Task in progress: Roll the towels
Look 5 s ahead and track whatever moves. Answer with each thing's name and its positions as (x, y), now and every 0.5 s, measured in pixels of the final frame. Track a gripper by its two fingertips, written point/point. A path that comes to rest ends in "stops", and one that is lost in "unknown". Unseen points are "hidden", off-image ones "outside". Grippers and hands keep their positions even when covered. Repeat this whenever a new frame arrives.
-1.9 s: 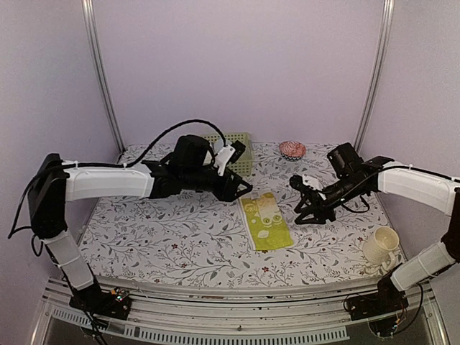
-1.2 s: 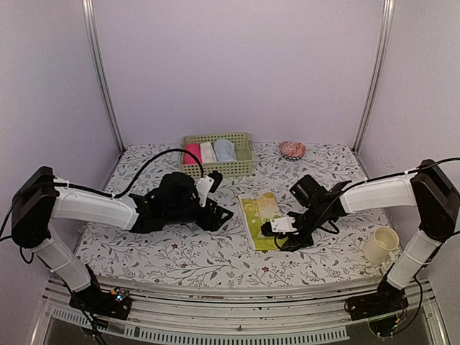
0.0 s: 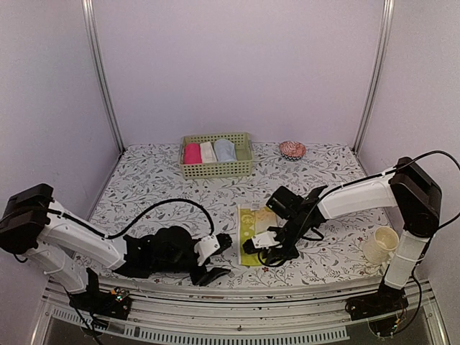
yellow-green patterned towel: (258, 236) (259, 240) (261, 239) (261, 239) (257, 241) (253, 243) (250, 244) stops
robot's left gripper: (221, 253)/(229, 271) (246, 254)/(249, 272) (258, 261)/(259, 277) (261, 264)/(261, 269) (260, 268)/(260, 268) (250, 271)/(250, 271) (246, 270)/(246, 270) stops
robot's right gripper: (266, 264)/(264, 259) (274, 267)/(272, 262) (275, 266)/(273, 262) (275, 267)/(273, 263) (282, 245)/(280, 239) (263, 231)/(264, 226) (274, 231)/(274, 225) (280, 256)/(278, 246) (266, 278)/(262, 266) (262, 276)/(259, 264) (259, 265)/(258, 260)

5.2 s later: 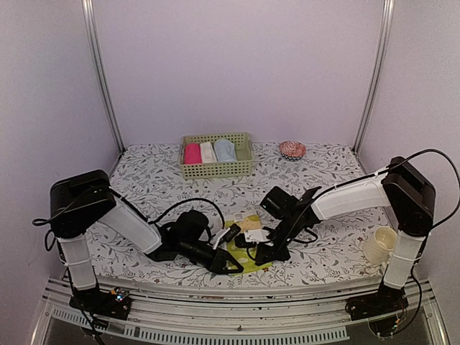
robot's left gripper: (240, 268)/(242, 270) (230, 268)/(234, 277) (239, 266)/(241, 277) (246, 265)/(247, 273) (243, 265)/(244, 275) (245, 271)/(246, 278) (247, 279)/(247, 281) (247, 280)/(247, 281) (253, 273)/(253, 273) stops
robot's right gripper: (257, 264)/(257, 261) (254, 266)/(254, 266) (255, 268)/(255, 267) (256, 269)/(256, 269) (256, 269)/(256, 268) (257, 269)/(256, 268) (264, 251)/(264, 249) (258, 245)/(258, 244) (287, 231)/(286, 225) (272, 271)/(268, 261) (258, 272)/(257, 269)

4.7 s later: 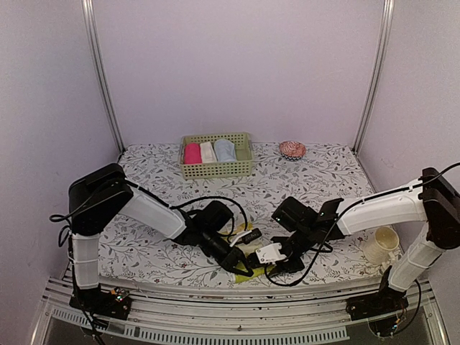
yellow-green patterned towel: (247, 252) (245, 252) (241, 250) (239, 248) (238, 247) (238, 248) (238, 250) (237, 251) (234, 254) stops
robot's left gripper: (250, 273)/(251, 274) (246, 268)/(249, 271) (214, 259)/(219, 269) (242, 264)/(245, 277) (243, 265)/(243, 269) (240, 269)/(240, 271) (239, 267)/(239, 267) (239, 267)/(239, 267) (220, 257)/(225, 263) (204, 261)/(210, 272) (228, 261)/(232, 278)
robot's right gripper: (268, 276)/(264, 266) (258, 273)/(257, 271) (254, 266)/(254, 266) (256, 266)/(256, 266) (256, 266)/(256, 266) (276, 245)/(274, 241) (268, 270)/(265, 260) (252, 271)/(249, 261) (245, 270)/(245, 268) (240, 265)/(240, 264) (241, 266)/(241, 265)

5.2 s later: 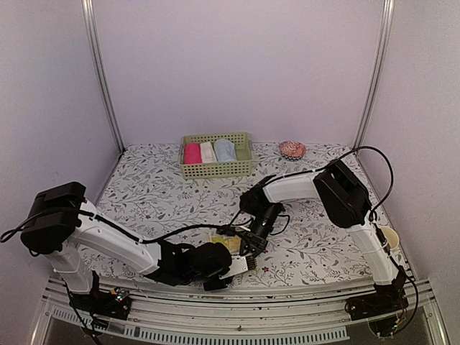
yellow-green patterned towel: (233, 252) (235, 255) (239, 259) (246, 259) (244, 259) (242, 259) (242, 259) (245, 261) (248, 265) (250, 266) (253, 266)
robot's left gripper: (230, 263)/(232, 275) (233, 270)/(234, 273) (239, 271)/(240, 273) (244, 270)/(245, 272) (227, 260)/(233, 268) (219, 263)/(225, 278) (238, 259)/(241, 275) (240, 265)/(241, 271) (243, 276)/(244, 280) (247, 276)/(248, 279) (251, 274)/(253, 277)
robot's right gripper: (242, 266)/(242, 265) (262, 248)/(261, 246) (280, 271)/(276, 260) (257, 276)/(254, 264) (253, 270)/(252, 268) (251, 265)/(250, 265) (251, 266)/(251, 265) (252, 267)/(252, 265) (272, 234)/(270, 231) (289, 239)/(286, 228) (270, 282)/(265, 268)

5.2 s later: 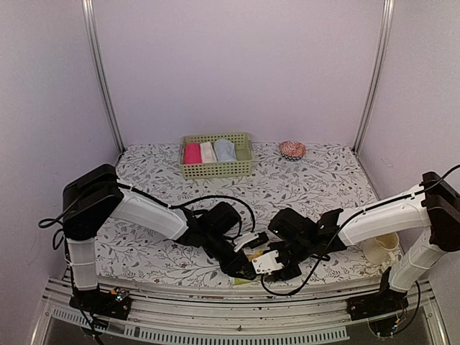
robot's left gripper: (251, 274)/(253, 277) (233, 266)/(238, 274) (216, 268)/(222, 282) (241, 263)/(244, 280) (246, 271)/(246, 277) (245, 274)/(246, 280) (246, 273)/(247, 278) (251, 266)/(253, 271) (254, 266)/(256, 268) (245, 260)/(250, 267) (212, 252)/(221, 264)
robot's right gripper: (266, 280)/(261, 268) (257, 274)/(255, 270) (253, 268)/(252, 267) (255, 270)/(254, 269) (259, 270)/(257, 268) (262, 264)/(262, 262) (254, 256)/(254, 253) (287, 225)/(283, 212) (271, 271)/(266, 255) (261, 268)/(259, 261) (261, 265)/(259, 261)

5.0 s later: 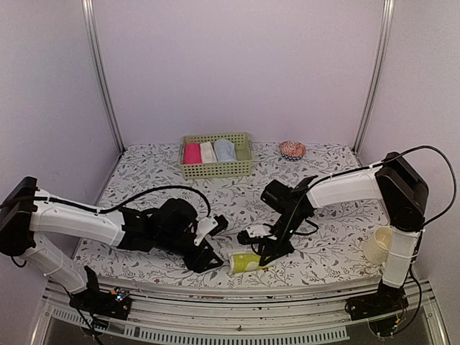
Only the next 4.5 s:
yellow-green patterned towel: (251, 262) (254, 262) (257, 262) (259, 261) (259, 261) (258, 256) (256, 243) (262, 190) (252, 151) (241, 142)
robot's left gripper: (213, 252)/(222, 265) (233, 262)/(239, 283) (249, 258)/(250, 278) (252, 258)/(252, 274) (252, 258)/(252, 266) (250, 254)/(250, 261) (248, 240)/(250, 246) (263, 184)/(267, 188) (247, 153)/(252, 154) (235, 141)/(240, 140)
robot's right gripper: (261, 265)/(259, 261) (260, 265)/(259, 263) (261, 268)/(260, 267) (261, 267)/(261, 268) (265, 263)/(261, 264) (288, 223)/(288, 205) (314, 203)/(329, 185) (312, 201)/(326, 185) (311, 204)/(324, 188) (309, 208)/(323, 193)

